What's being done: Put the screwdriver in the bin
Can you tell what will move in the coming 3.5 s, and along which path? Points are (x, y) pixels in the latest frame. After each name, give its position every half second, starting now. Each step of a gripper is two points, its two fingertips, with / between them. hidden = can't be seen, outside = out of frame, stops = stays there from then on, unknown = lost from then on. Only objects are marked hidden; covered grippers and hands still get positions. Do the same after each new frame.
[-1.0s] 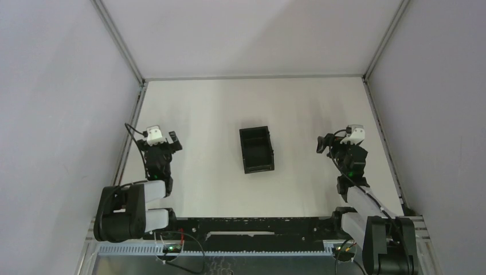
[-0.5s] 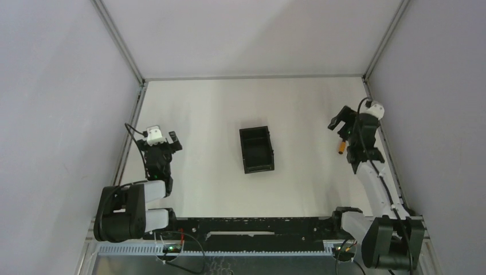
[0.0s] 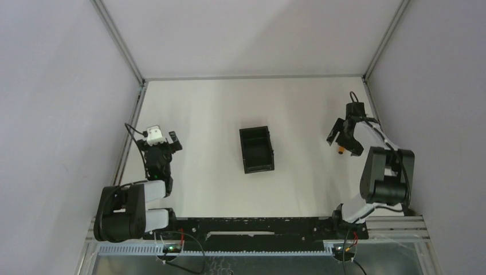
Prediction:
orange-handled screwdriver: (344, 142) (342, 141) (318, 127) hidden (258, 155) stops
right gripper: (329, 144)/(352, 155) (336, 144)/(343, 147) (315, 132)/(321, 133) (276, 143)/(281, 141) (255, 154)/(264, 149) (269, 150)/(284, 147) (311, 134)/(332, 140) (330, 143)/(349, 153)

